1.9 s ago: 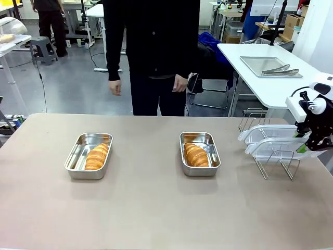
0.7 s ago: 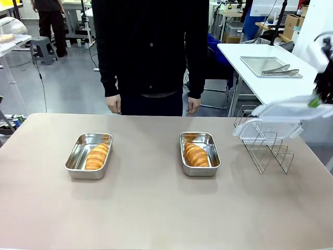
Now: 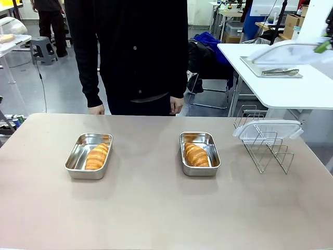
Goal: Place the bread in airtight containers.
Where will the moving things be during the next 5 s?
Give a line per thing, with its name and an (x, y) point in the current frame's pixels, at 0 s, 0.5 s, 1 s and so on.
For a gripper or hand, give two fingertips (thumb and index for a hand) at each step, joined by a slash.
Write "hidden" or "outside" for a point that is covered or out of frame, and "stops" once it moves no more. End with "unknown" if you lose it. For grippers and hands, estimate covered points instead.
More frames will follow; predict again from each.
clear plastic lid: (292, 54) (217, 78) (203, 82) (203, 82) (204, 82) (206, 82) (182, 83) (148, 94) (110, 122) (91, 145) (89, 151)
human hand on the left: (102, 115)/(99, 118) (135, 95)/(137, 102) (166, 79)/(167, 95) (184, 79)/(185, 92) (186, 83)/(188, 90) (184, 84)/(186, 90) (169, 87)/(169, 96) (137, 92)/(131, 102) (95, 116)/(85, 124) (75, 139)/(63, 147) (73, 146)/(63, 153)
human hand on the right: (173, 110)/(171, 114) (194, 83)/(190, 93) (218, 77)/(221, 84) (223, 68)/(225, 81) (223, 63)/(225, 78) (223, 65)/(225, 76) (199, 75)/(200, 86) (164, 90)/(168, 101) (129, 117)/(136, 128) (111, 140)/(118, 151) (109, 146)/(115, 157)
robot's right gripper: (312, 43)/(313, 49) (236, 71)/(238, 75) (216, 75)/(218, 80) (218, 75)/(220, 80) (219, 76)/(221, 81) (218, 66)/(227, 89) (239, 51)/(242, 71) (299, 69)/(304, 82) (327, 96)/(331, 109) (327, 97)/(330, 111) (327, 98)/(330, 112)

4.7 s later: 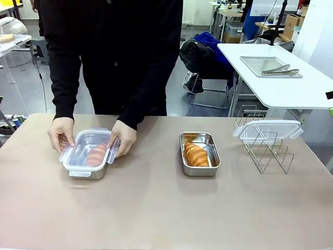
clear plastic lid: (268, 130) (268, 130) (268, 130) (268, 130) (268, 130) (268, 130) (268, 130) (270, 129) (262, 111) (252, 88) (241, 81)
human hand on the left: (73, 145)/(62, 153) (74, 146)/(64, 153) (74, 147)/(66, 153) (73, 148)/(63, 157) (85, 155)/(77, 170) (94, 161)/(82, 175) (94, 132)/(83, 146) (101, 110)/(97, 118) (116, 104)/(116, 110) (133, 101)/(135, 106) (156, 96)/(160, 100)
human hand on the right: (109, 146)/(116, 157) (109, 147)/(114, 157) (108, 148)/(111, 157) (105, 146)/(109, 156) (105, 140)/(99, 142) (105, 139)/(97, 138) (112, 128)/(102, 126) (179, 112)/(179, 113) (195, 103)/(196, 106) (194, 96)/(193, 101) (205, 83)/(201, 89)
robot's right gripper: (327, 98)/(330, 112) (327, 98)/(330, 112) (314, 98)/(315, 116) (284, 110)/(290, 131) (276, 116)/(283, 136) (271, 127)/(272, 131) (271, 124)/(273, 131) (273, 125)/(274, 128) (296, 86)/(297, 90) (294, 48)/(295, 53) (249, 79)/(251, 84)

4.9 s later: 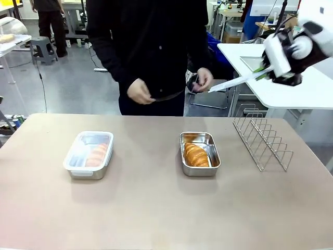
clear plastic lid: (241, 80) (239, 82) (238, 85) (238, 85) (235, 85) (214, 87) (200, 109) (200, 134) (200, 149) stops
human hand on the left: (150, 96)/(155, 101) (179, 94)/(183, 100) (207, 91)/(211, 99) (219, 89)/(222, 97) (215, 88)/(218, 96) (208, 90)/(206, 98) (191, 101)/(181, 121) (186, 126)/(176, 142) (187, 143)/(180, 158) (198, 148)/(194, 164) (207, 153)/(205, 170)
human hand on the right: (201, 84)/(197, 90) (220, 78)/(219, 84) (240, 73)/(240, 78) (248, 70)/(250, 75) (246, 73)/(250, 77) (234, 73)/(238, 90) (215, 106)/(223, 114) (215, 130)/(225, 138) (214, 143)/(221, 149) (211, 137)/(210, 141) (209, 134)/(203, 134)
robot's right gripper: (254, 75)/(255, 80) (245, 81)/(247, 86) (246, 82)/(247, 86) (246, 82)/(248, 86) (245, 70)/(255, 95) (260, 65)/(267, 91) (332, 79)/outside outside outside stops

